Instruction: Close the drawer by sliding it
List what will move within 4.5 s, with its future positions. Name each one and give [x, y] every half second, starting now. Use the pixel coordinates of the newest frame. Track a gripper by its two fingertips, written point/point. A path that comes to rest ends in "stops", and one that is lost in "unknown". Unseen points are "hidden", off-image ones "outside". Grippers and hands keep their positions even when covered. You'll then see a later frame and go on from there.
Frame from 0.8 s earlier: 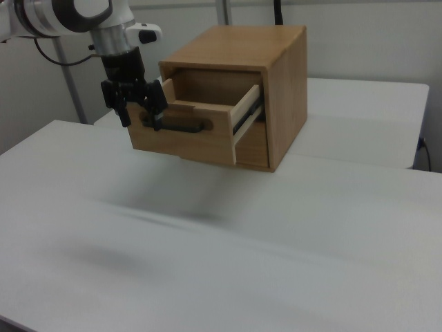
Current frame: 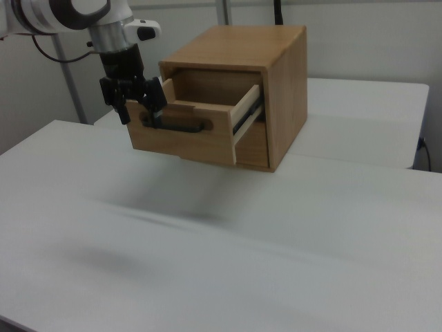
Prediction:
wooden drawer with black handle: [196, 116] [196, 116] [196, 116] [196, 116] [204, 108] [213, 100] [216, 96] stops
black two-finger gripper: [126, 123]/[157, 127] [137, 128]/[159, 130] [149, 133]/[162, 133] [161, 137]/[165, 137] [180, 121]/[184, 121] [196, 108]/[199, 107] [200, 103]/[204, 102] [198, 104]/[201, 102] [170, 116]/[185, 119] [144, 127]/[171, 135]

